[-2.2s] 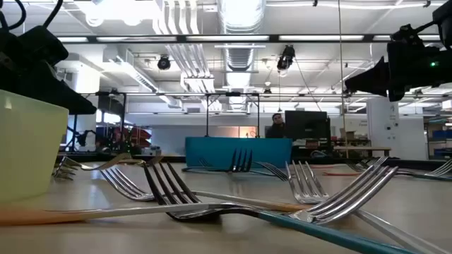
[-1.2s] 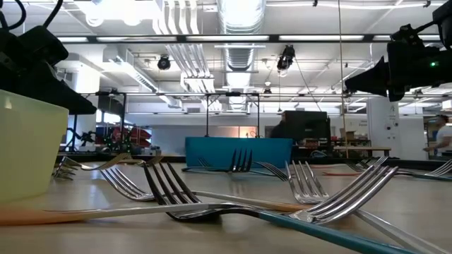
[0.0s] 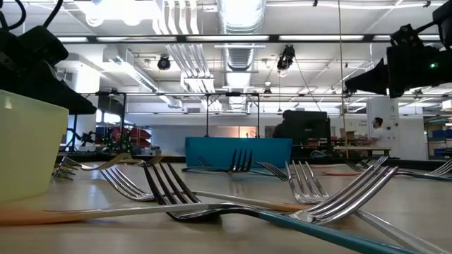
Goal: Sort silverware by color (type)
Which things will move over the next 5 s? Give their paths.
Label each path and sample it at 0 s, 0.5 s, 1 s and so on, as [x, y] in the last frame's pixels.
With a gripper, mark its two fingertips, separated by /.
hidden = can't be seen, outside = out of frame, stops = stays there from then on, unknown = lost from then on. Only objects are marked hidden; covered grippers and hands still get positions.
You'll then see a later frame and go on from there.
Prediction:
robot's right gripper: [344, 94]/[345, 95] [345, 96]/[345, 93] [341, 78]/[341, 80] [341, 59]/[341, 64] [333, 56]/[334, 62] [353, 106]/[357, 108] [343, 125]/[346, 126] [366, 165]/[367, 164] [343, 157]/[345, 156] [346, 161]/[348, 160] [350, 162]/[351, 162]

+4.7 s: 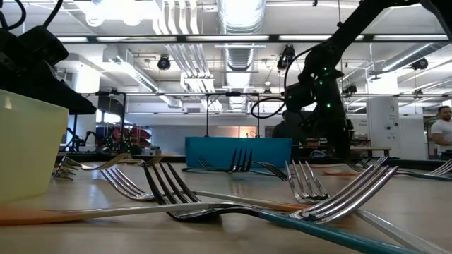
fork with pinkish handle: [344, 166] [344, 166] [344, 166] [344, 166] [344, 166] [344, 166] [337, 149] [329, 132] [289, 128] [250, 125] hidden
robot's right gripper: [346, 161]/[348, 160] [355, 167]/[355, 166] [351, 169]/[351, 168] [348, 168]/[348, 167] [348, 168]/[347, 167] [350, 169]/[349, 168] [353, 167]/[353, 167] [332, 135]/[332, 135] [250, 95]/[250, 95] [239, 121]/[241, 123] [273, 112]/[277, 115]

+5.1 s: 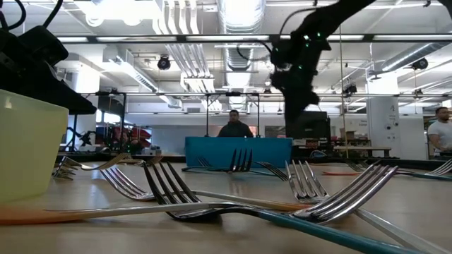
slim metal fork: [339, 164] [339, 164] [339, 164] [339, 164] [335, 151] [294, 115] [240, 106] [236, 125] hidden hidden hidden
robot's right gripper: [287, 119]/[291, 121] [319, 142]/[324, 143] [337, 161]/[341, 161] [343, 169]/[345, 169] [349, 160]/[349, 160] [286, 106]/[286, 107] [240, 120]/[240, 120] [249, 102]/[252, 107] [337, 96]/[336, 101] [382, 139]/[379, 143] [404, 167]/[400, 170]

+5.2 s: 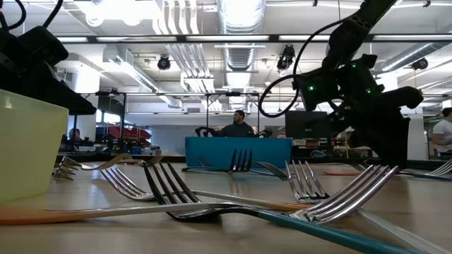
fork with red handle: [393, 171] [392, 171] [390, 171] [390, 171] [390, 171] [390, 171] [392, 171] [394, 171] [395, 167] [395, 162] hidden
robot's right gripper: [404, 169]/[400, 171] [397, 177]/[393, 178] [397, 176]/[393, 177] [381, 161]/[377, 164] [371, 154]/[367, 157] [376, 156]/[375, 157] [396, 166]/[389, 167] [404, 170]/[396, 171] [399, 175]/[394, 176] [391, 162]/[391, 162] [264, 95]/[264, 95]

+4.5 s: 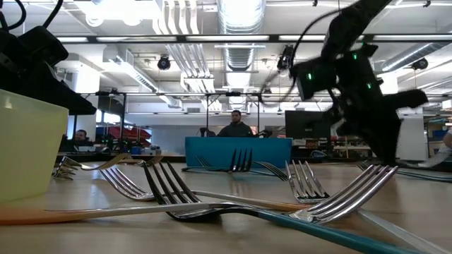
fork with blue handle: [405, 173] [405, 173] [405, 173] [405, 173] [405, 173] [405, 173] [405, 173] [405, 173] [404, 173] [398, 172] [374, 140]
robot's right gripper: [391, 162]/[391, 162] [264, 95]/[264, 95] [234, 122]/[234, 122] [257, 118]/[260, 118] [323, 110]/[324, 110] [378, 134]/[381, 134] [390, 158]/[398, 158] [396, 176]/[402, 173] [405, 186]/[406, 184] [404, 182]/[404, 182] [366, 137]/[366, 137]

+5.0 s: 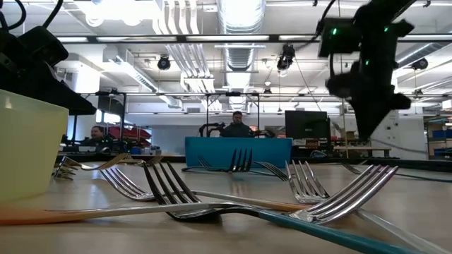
fork with blue handle: [398, 174] [398, 174] [398, 174] [398, 174] [398, 174] [398, 174] [398, 174] [397, 174] [395, 152] [393, 86] hidden
robot's right gripper: [366, 137]/[366, 137] [376, 63]/[376, 63] outside outside outside [397, 114]/[397, 118] [397, 164]/[403, 163] [417, 195]/[417, 192] [395, 154]/[395, 154] outside outside

